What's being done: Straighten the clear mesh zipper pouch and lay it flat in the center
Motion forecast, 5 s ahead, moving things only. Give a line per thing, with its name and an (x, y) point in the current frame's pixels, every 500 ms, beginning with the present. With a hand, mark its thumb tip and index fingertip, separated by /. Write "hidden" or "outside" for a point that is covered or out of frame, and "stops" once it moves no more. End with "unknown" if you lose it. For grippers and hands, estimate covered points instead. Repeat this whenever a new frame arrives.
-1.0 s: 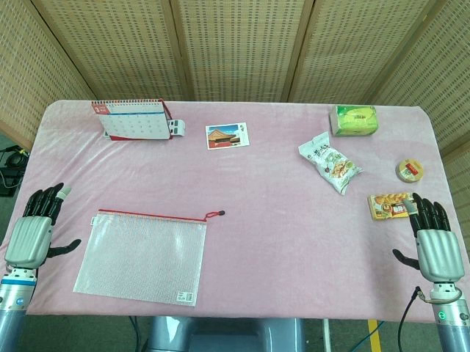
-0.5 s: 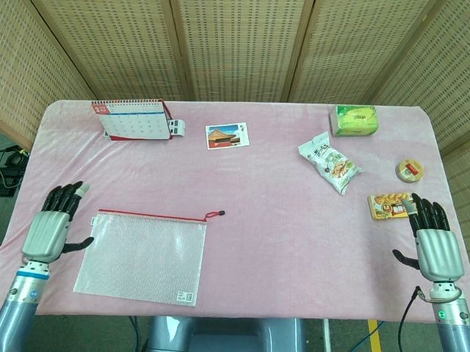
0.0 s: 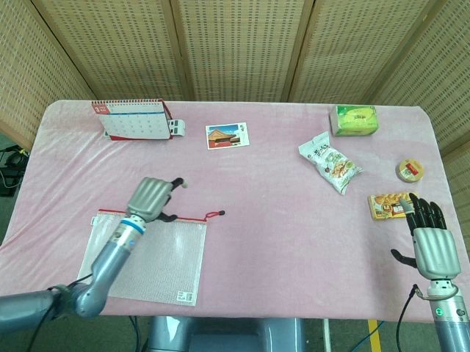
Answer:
clear mesh pouch with red zipper: (143, 257) (143, 257) (143, 257) (143, 257) (143, 257) (143, 257) (158, 250) (174, 240) (182, 236) (189, 235) (196, 236)
left robot hand: (177, 216)/(186, 186) (219, 217)/(224, 202) (217, 213)/(220, 205) (217, 215)/(220, 208) (217, 215)/(220, 210) (218, 213)/(221, 209) (225, 205)/(226, 202) (229, 196)/(231, 193) (234, 194)/(235, 191) (242, 196)/(244, 193) (251, 199)/(253, 196)
right robot hand: (391, 250)/(401, 199) (395, 249)/(406, 198) (397, 249)/(408, 198) (397, 249)/(408, 197) (396, 249)/(407, 197) (395, 249)/(406, 198) (380, 250)/(388, 199) (330, 240)/(329, 203) (281, 234)/(277, 204) (258, 227)/(258, 201) (247, 220)/(252, 195)

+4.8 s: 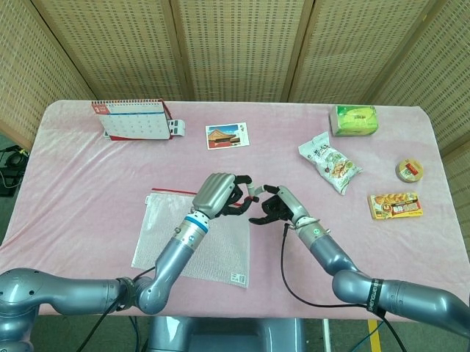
clear mesh pouch with red zipper: (195, 236) (197, 235) (200, 235) (201, 235) (203, 232) (210, 229) (223, 218) (235, 206) (237, 202) (233, 209) (231, 213)
left robot hand: (250, 199)/(253, 196) (251, 199)/(253, 195) (252, 200)/(254, 196) (253, 203)/(255, 198) (246, 198)/(247, 194) (230, 190)/(231, 187) (203, 178)/(203, 174) (172, 165)/(171, 162) (158, 162)/(157, 158) (153, 169)/(149, 134) (119, 178)/(105, 123)
right robot hand: (249, 220)/(253, 195) (244, 219)/(250, 195) (243, 217)/(249, 197) (245, 214)/(249, 202) (245, 211)/(248, 205) (245, 206)/(250, 201) (261, 193)/(266, 189) (280, 180)/(286, 177) (286, 177)/(293, 175) (291, 189)/(302, 158) (325, 202)/(334, 148)

